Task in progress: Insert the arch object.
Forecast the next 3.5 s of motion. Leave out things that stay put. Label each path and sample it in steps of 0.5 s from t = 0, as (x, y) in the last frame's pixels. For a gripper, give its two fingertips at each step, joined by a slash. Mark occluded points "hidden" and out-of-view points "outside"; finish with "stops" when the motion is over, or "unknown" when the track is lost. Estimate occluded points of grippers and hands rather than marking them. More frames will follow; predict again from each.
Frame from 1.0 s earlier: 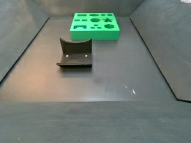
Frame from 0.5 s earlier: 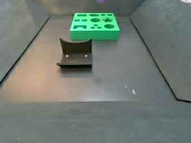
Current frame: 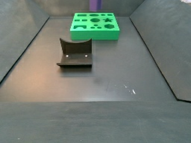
purple arch peg: (95, 5) (89, 6) (84, 8) (78, 9) (77, 12) (78, 13) stops
robot gripper: outside outside outside outside outside outside (73, 1)/(84, 0) (73, 5)/(84, 3)

